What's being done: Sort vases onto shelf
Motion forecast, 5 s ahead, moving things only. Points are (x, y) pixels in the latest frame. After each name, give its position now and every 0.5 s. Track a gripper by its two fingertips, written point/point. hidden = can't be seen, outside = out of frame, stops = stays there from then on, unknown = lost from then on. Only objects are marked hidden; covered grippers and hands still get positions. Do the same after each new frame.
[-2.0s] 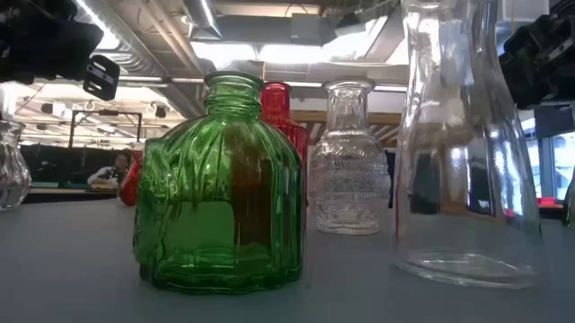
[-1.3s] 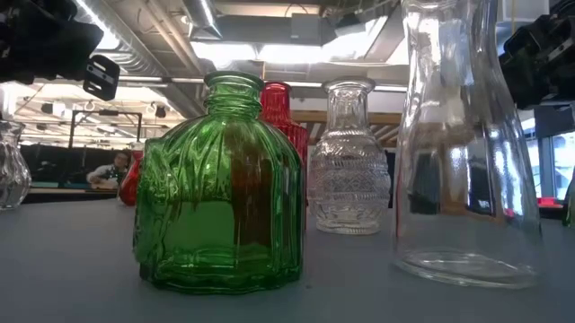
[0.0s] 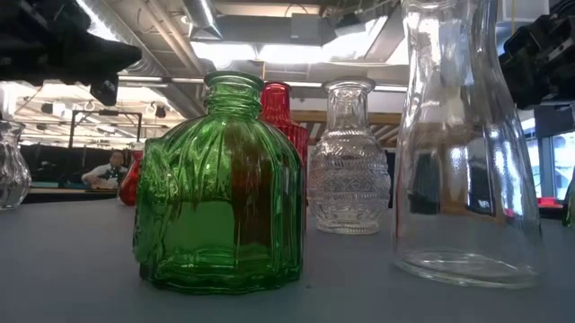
robot's left gripper: (141, 54)/(141, 53) outside outside outside (337, 16)/outside (344, 44)/(351, 15) outside outside (365, 2)/outside (346, 31)/outside (344, 63)/(362, 27)
robot's right gripper: (455, 86)/(453, 87) (454, 60)/(453, 62) (455, 46)/(453, 48) (475, 10)/(471, 13) (470, 15)/(455, 35) (474, 11)/(454, 36) (472, 13)/(453, 38) (468, 17)/(451, 41) (466, 19)/(451, 43) (463, 24)/(449, 47) (460, 28)/(448, 50)

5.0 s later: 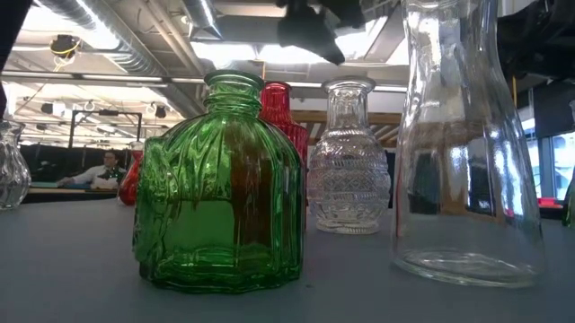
patterned clear glass vase: (349, 158) (349, 158) (349, 158) (350, 152) (353, 129) (332, 96) (311, 63) (302, 74) (297, 88) stops
robot's left gripper: (344, 63)/(362, 27) (336, 101)/(351, 74) (346, 117)/(362, 95) (346, 115)/(358, 100) (358, 72)/(369, 55) (337, 9)/outside (306, 27)/(314, 16) (297, 55)/(305, 47) (293, 78)/(302, 72) (297, 80)/(306, 74) (298, 79)/(308, 73)
robot's right gripper: (460, 28)/(448, 50) (460, 29)/(448, 50) (460, 29)/(448, 50) (458, 31)/(448, 51) (457, 33)/(447, 53) (456, 36)/(446, 56) (456, 34)/(447, 54) (455, 36)/(447, 56) stops

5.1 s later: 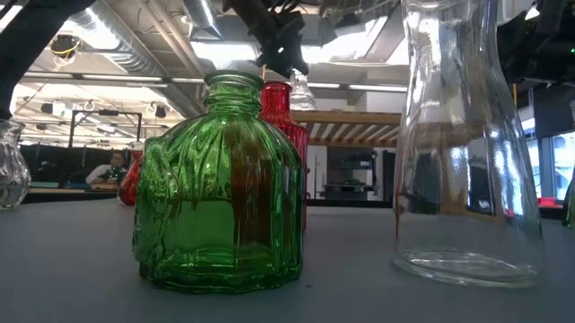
robot's left gripper: (299, 78)/(308, 72) (302, 73)/(313, 66) (306, 27)/(315, 14) outside outside outside outside outside (436, 21)/outside (432, 42)/outside (440, 51)/outside
robot's right gripper: (454, 40)/(446, 59) (454, 40)/(446, 59) (454, 40)/(446, 59) (454, 38)/(447, 58) (457, 32)/(448, 53) (460, 23)/(450, 46) (458, 29)/(449, 50) (457, 32)/(448, 53) stops

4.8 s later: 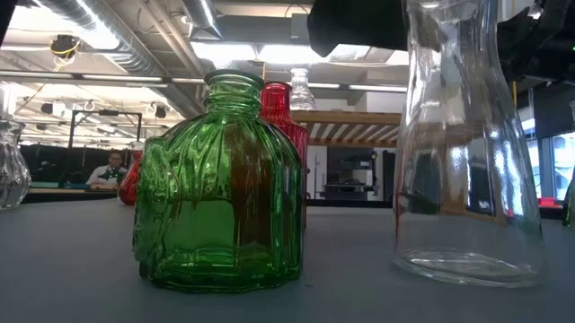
tall smooth clear glass vase: (465, 141) (461, 135) (449, 99) (409, 41) (341, 13) (305, 24) (289, 47) (297, 77) (299, 79) (302, 80) (305, 81)
robot's left gripper: (442, 48)/outside (443, 46)/outside (442, 35)/outside outside outside outside (285, 24)/(296, 15) (296, 50)/(307, 42) (299, 64)/(311, 58) (305, 68)/(317, 62) (304, 69)/(316, 62)

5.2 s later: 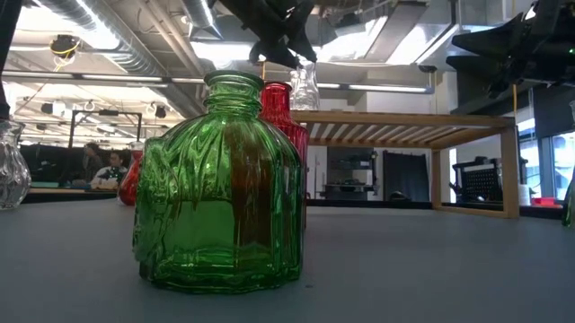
robot's left gripper: (304, 69)/(316, 62) (304, 65)/(320, 56) (316, 4)/outside outside outside (444, 8)/outside outside outside (501, 3)/outside outside (161, 23)/(185, 10)
robot's right gripper: (452, 42)/(446, 61) (452, 42)/(446, 61) (452, 43)/(446, 61) (452, 44)/(445, 62) (454, 40)/(446, 59) (455, 36)/(447, 54) (465, 15)/(450, 43) outside/(460, 20) outside/(458, 25) outside/(457, 27) (474, 4)/(453, 36)

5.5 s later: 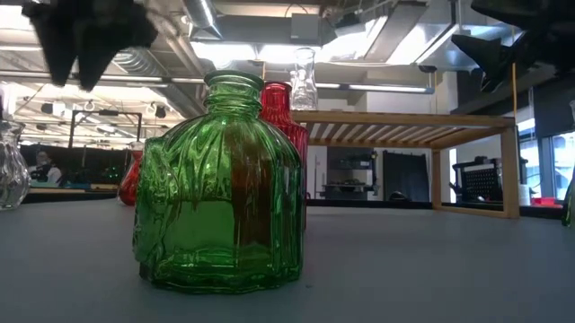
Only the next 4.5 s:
swirled clear glass vase: (6, 166) (6, 166) (7, 166) (9, 167) (11, 167) (60, 146) (130, 111) (220, 60) (278, 41) (305, 100)
robot's left gripper: (57, 89)/(83, 95) (16, 115)/(39, 130) outside/(13, 144) (9, 137)/(25, 153) (10, 145)/(15, 151) (64, 133)/(66, 134) (125, 79)/(126, 78) (217, 38)/(217, 37) (267, 20)/(268, 18) (291, 75)/(293, 74)
robot's right gripper: (472, 7)/(452, 38) (472, 7)/(452, 38) (471, 8)/(452, 39) (471, 9)/(452, 40) (470, 10)/(451, 41) (470, 10)/(451, 41) (470, 10)/(451, 41) (468, 13)/(451, 44) (468, 15)/(450, 45) (467, 19)/(449, 49)

